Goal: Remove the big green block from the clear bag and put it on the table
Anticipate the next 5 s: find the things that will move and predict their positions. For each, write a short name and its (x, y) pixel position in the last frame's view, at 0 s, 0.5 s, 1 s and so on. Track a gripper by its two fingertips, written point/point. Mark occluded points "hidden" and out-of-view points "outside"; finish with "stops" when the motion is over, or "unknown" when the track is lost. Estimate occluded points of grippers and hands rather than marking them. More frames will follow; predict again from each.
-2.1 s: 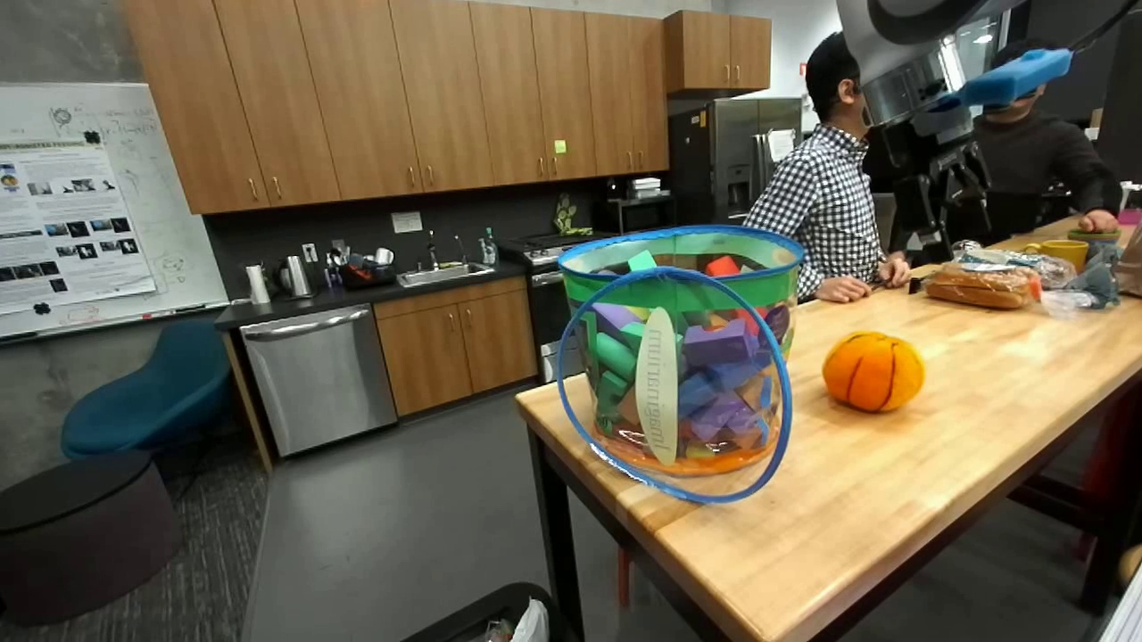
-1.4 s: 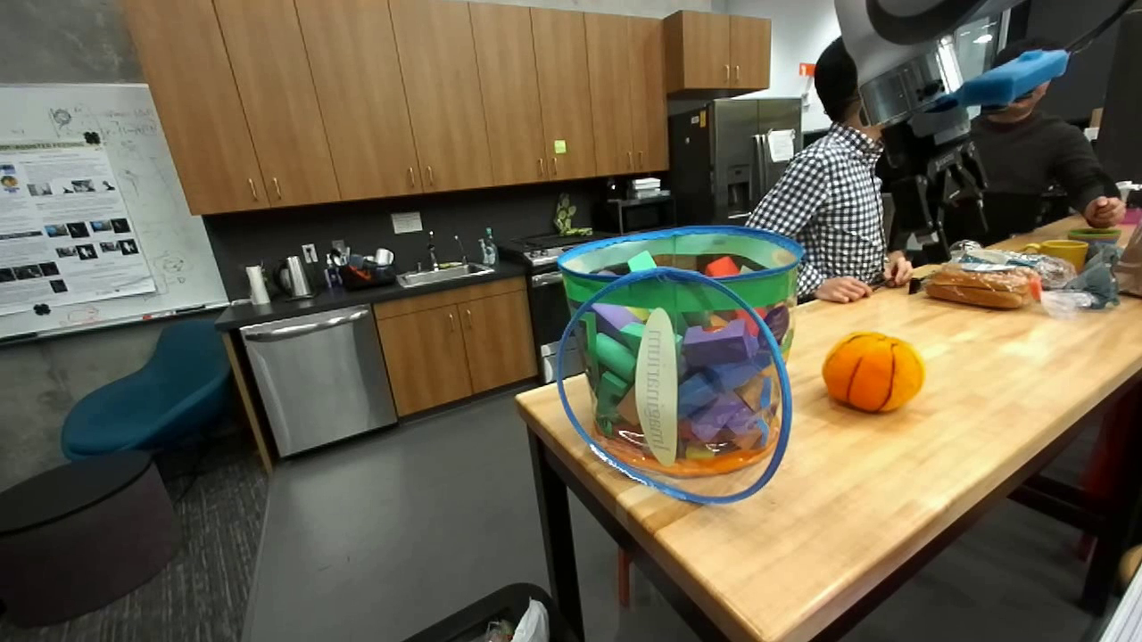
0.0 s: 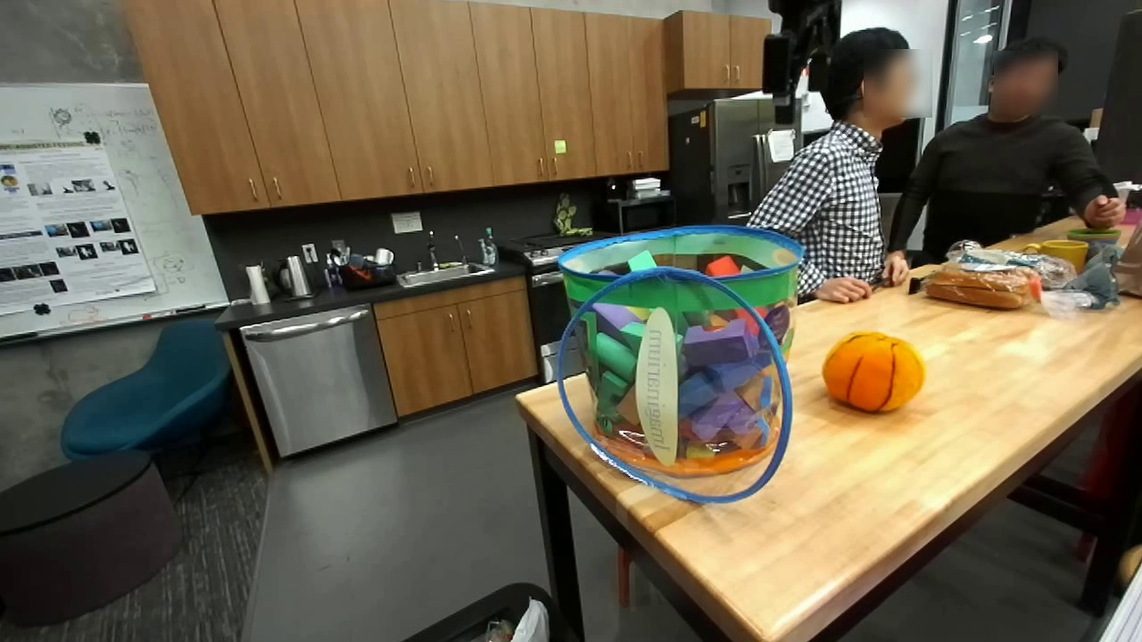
gripper: (815, 94)/(785, 124) (744, 90)/(716, 118) (684, 116)/(658, 143) (655, 156)/(631, 181) (663, 201)/(637, 223) (680, 238)/(645, 258) (673, 245)/(623, 259) (706, 238)/(655, 263) (704, 232)/(651, 258) (687, 213)/(635, 240) (658, 231)/(604, 256)

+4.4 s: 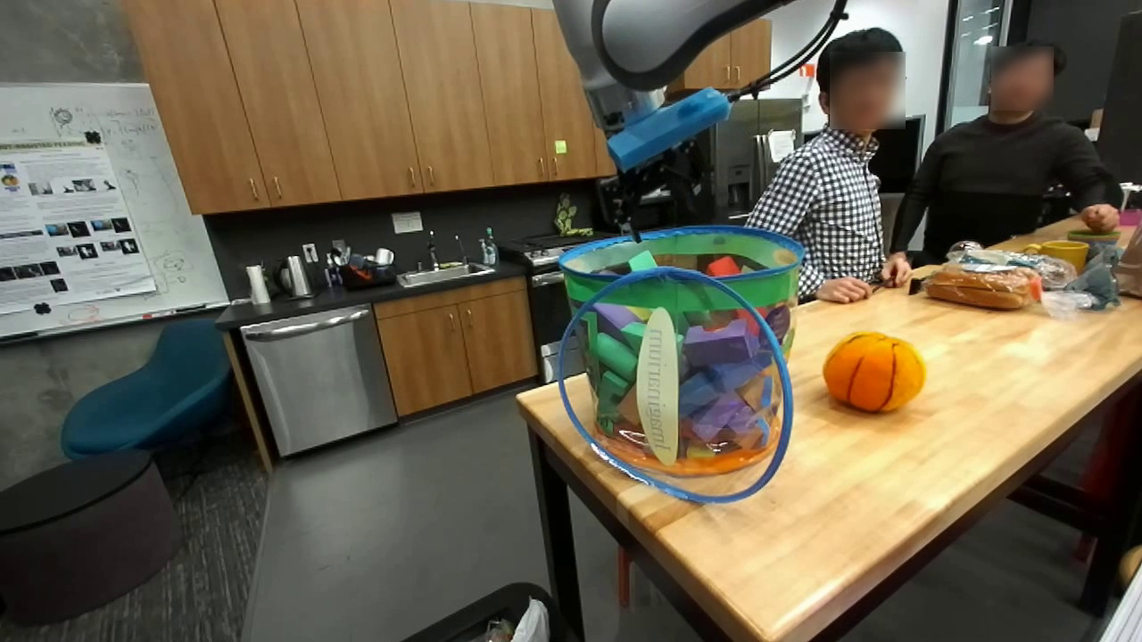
big green block: (658, 285) (658, 285) (659, 285) (660, 284) (660, 284) (662, 278) (666, 256) (685, 217) (723, 193) (753, 194) (780, 223)
gripper: (692, 213)/(640, 240) (658, 231)/(604, 256) (659, 242)/(607, 267) (664, 268)/(615, 296) (681, 263)/(643, 287) (675, 273)/(653, 287) (663, 243)/(642, 256) (674, 196)/(653, 208) (723, 172)/(703, 183) (748, 179)/(728, 188) (772, 208)/(751, 216)

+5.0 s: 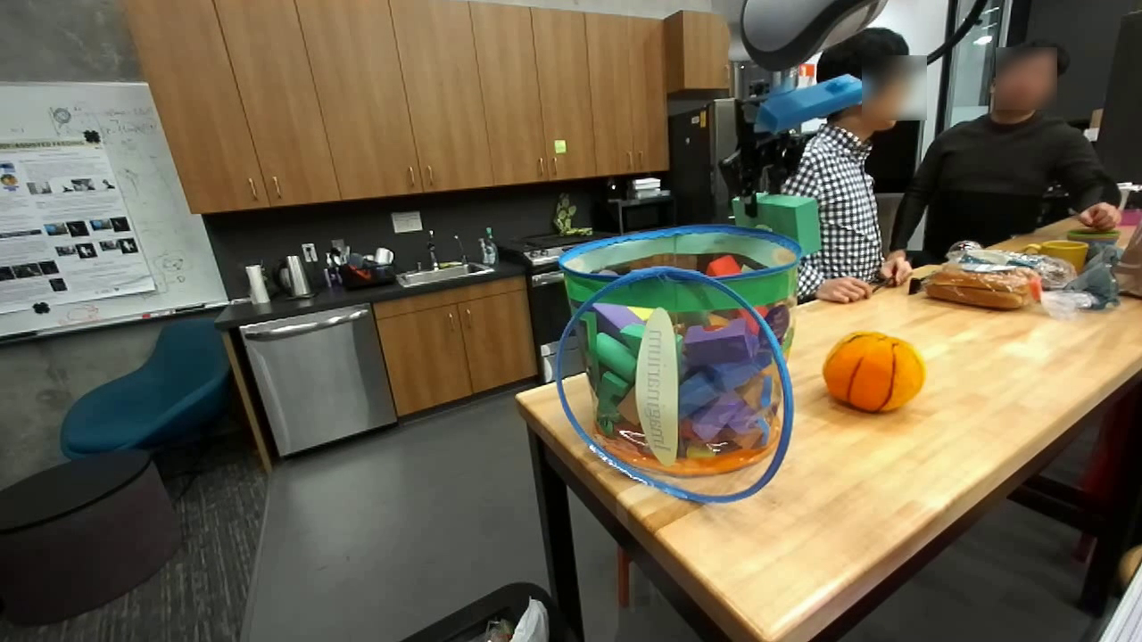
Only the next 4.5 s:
big green block: (780, 223) (787, 254) (808, 271) (837, 266) (833, 284) (828, 302) (828, 316) (829, 327) stops
gripper: (772, 208)/(751, 216) (778, 239)/(757, 246) (798, 255)/(779, 261) (825, 247)/(807, 254) (822, 264)/(806, 270) (817, 286)/(800, 292) (815, 304)/(800, 310) (818, 320)/(802, 325) (825, 320)/(809, 325) (829, 305)/(807, 313)

